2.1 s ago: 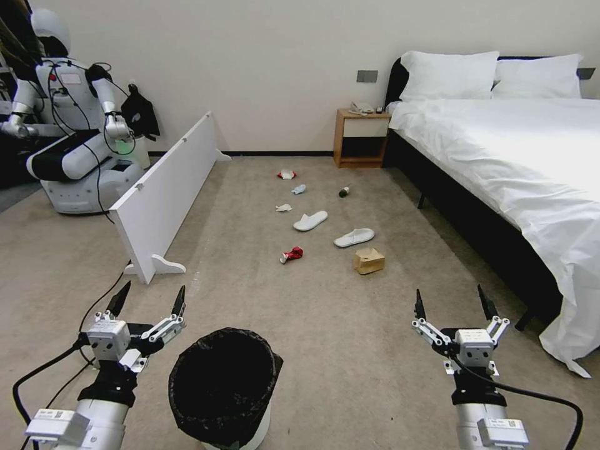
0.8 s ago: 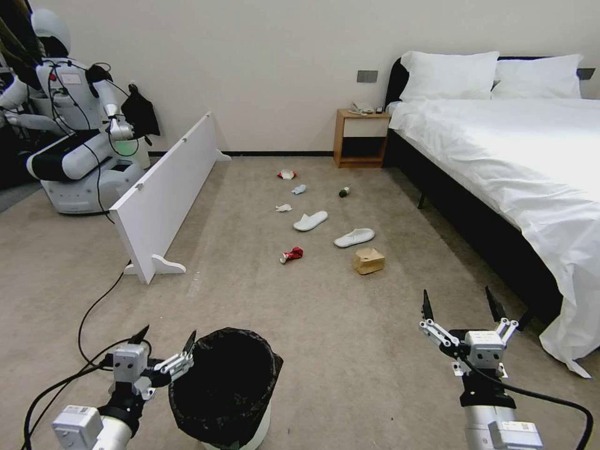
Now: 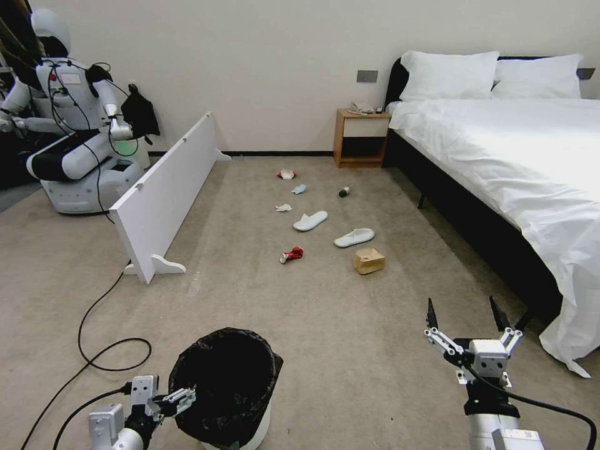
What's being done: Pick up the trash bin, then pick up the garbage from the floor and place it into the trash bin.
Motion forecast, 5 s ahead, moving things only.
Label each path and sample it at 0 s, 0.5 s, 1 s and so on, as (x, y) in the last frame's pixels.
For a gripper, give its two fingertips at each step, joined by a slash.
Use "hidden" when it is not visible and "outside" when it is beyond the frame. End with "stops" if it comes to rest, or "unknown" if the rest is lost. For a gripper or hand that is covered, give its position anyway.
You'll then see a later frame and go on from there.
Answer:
trash bin with black liner: (225, 394) (225, 394) (223, 394) (220, 395) (222, 396) (219, 390) (230, 393) (238, 396) (241, 396) (230, 387) (226, 381)
robot's left gripper: (156, 383)/(197, 381) (156, 383)/(195, 378) (156, 383)/(191, 377) (166, 395)/(178, 391) (175, 395)/(177, 394) (169, 376)/(171, 376) (172, 365)/(174, 364) (185, 374)/(187, 374) (187, 379)/(188, 379) (173, 372)/(175, 372) (174, 372)/(175, 372)
robot's right gripper: (491, 303)/(431, 304) (490, 306)/(429, 306) (481, 307)/(422, 308) (471, 306)/(414, 308) (469, 307)/(412, 309) (470, 307)/(413, 309) (477, 307)/(418, 309) (493, 320)/(433, 318) (495, 338)/(436, 337) (467, 349)/(413, 352) (464, 349)/(410, 353)

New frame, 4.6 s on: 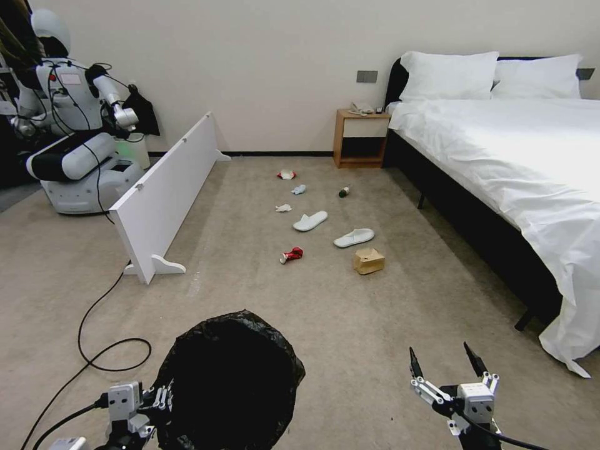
trash bin with black liner: (228, 386) (225, 380) (223, 373) (220, 371) (217, 368) (218, 368) (218, 368) (218, 368) (216, 368) (204, 368) (199, 367)
brown paper bag: (369, 261) (369, 261) (369, 261) (370, 267) (371, 273) (374, 284) (381, 301) (390, 328) (401, 361) (412, 397) (413, 398)
crushed red can: (292, 255) (292, 255) (292, 255) (291, 261) (290, 267) (289, 278) (289, 294) (288, 319) (287, 349) (288, 380) (288, 380)
robot's left gripper: (173, 372)/(175, 372) (174, 372)/(175, 372) (166, 356)/(168, 356) (163, 352)/(164, 352) (161, 351)/(163, 351) (162, 353)/(164, 352) (162, 352)/(164, 352) (162, 352)/(164, 352) (159, 352)/(161, 352) (148, 353)/(150, 353) (142, 355)/(143, 354)

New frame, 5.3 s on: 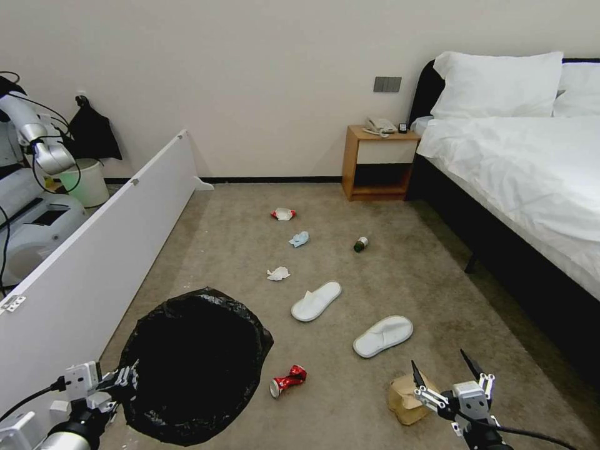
brown paper bag: (413, 398) (413, 398) (415, 403) (419, 415) (423, 427) (425, 432) stops
crushed red can: (288, 381) (288, 381) (288, 385) (287, 397) (287, 409) stops
robot's right gripper: (463, 356)/(414, 365) (463, 358)/(415, 368) (458, 364)/(411, 374) (457, 364)/(409, 375) (456, 363)/(409, 374) (459, 380)/(412, 387) (439, 386)/(399, 400) (434, 419)/(394, 430) (437, 424)/(398, 433) (434, 415)/(398, 424) (429, 421)/(394, 430)

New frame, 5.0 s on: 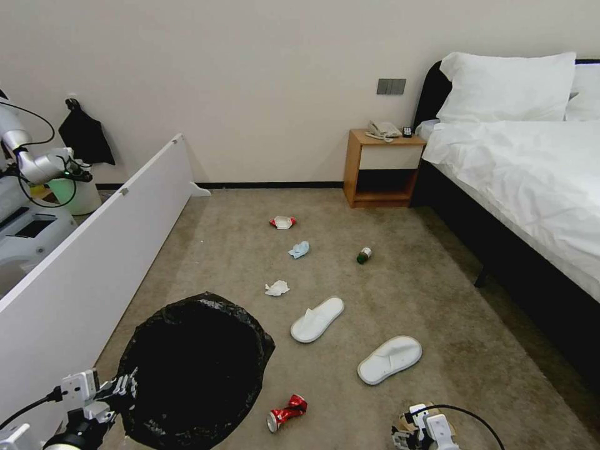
trash bin with black liner: (196, 372) (196, 372) (197, 371) (198, 371) (201, 372) (209, 374) (210, 375) (198, 373) (186, 372) (179, 373) (181, 376)
brown paper bag: (426, 432) (427, 432) (430, 431) (436, 428) (438, 410) (418, 337) (354, 271) (280, 278) (207, 286) (170, 297) (187, 313)
robot's left gripper: (138, 362)/(139, 362) (138, 362)/(140, 362) (138, 362)/(140, 361) (139, 361)/(141, 361) (142, 360)/(144, 360) (154, 358)/(156, 357) (155, 359)/(157, 358) (138, 361)/(139, 360) (129, 361)/(130, 360) (124, 367)/(126, 366) (127, 373)/(128, 372)
robot's right gripper: (429, 421)/(394, 430) (434, 425)/(399, 434) (426, 434)/(410, 439) (425, 436)/(425, 436) (429, 426)/(429, 426) (411, 339)/(411, 339) (358, 279)/(358, 279) (263, 224)/(263, 224) (153, 276)/(153, 276) (188, 324)/(188, 324) (202, 333)/(202, 333)

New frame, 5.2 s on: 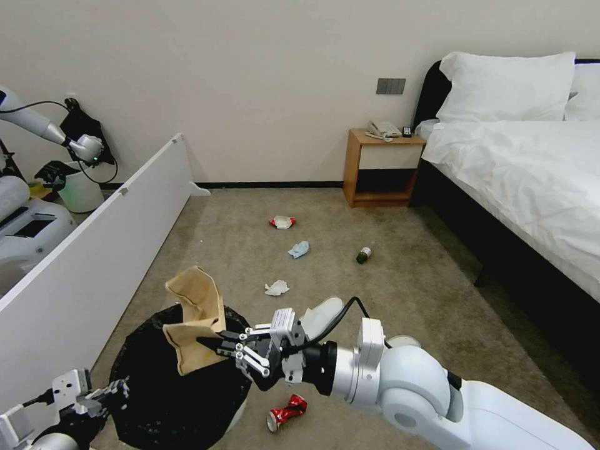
trash bin with black liner: (181, 378) (192, 380) (193, 380) (190, 378) (185, 376) stops
brown paper bag: (194, 320) (207, 340) (213, 388) (207, 398) (199, 397) (190, 396) stops
robot's left gripper: (131, 375)/(132, 375) (142, 382)/(143, 381) (142, 381)/(144, 381) (143, 380)/(144, 379) (133, 379)/(135, 379) (123, 375)/(124, 374) stops
robot's right gripper: (206, 342)/(204, 344) (216, 341)/(198, 376) (228, 335)/(198, 395) (230, 334)/(201, 394) (296, 284)/(265, 317) (355, 297)/(326, 324) (348, 331)/(325, 361) (338, 347)/(316, 376) (344, 366)/(320, 391) (338, 373)/(315, 398) (323, 371)/(299, 395)

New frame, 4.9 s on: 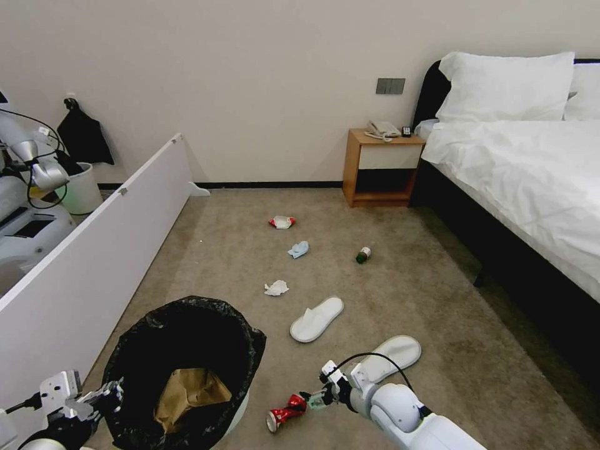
crushed red can: (287, 413) (287, 413) (287, 413) (287, 413) (287, 413) (286, 412) (286, 407) (285, 406) (288, 409) (302, 358) (318, 304)
robot's right gripper: (326, 371)/(303, 395) (312, 374)/(289, 397) (314, 384)/(291, 408) (316, 386)/(293, 410) (314, 386)/(291, 409) (312, 384)/(289, 407) (302, 390)/(289, 403) (297, 398)/(293, 403) (299, 401)/(297, 403) (319, 368)/(317, 369) (334, 300)/(332, 302)

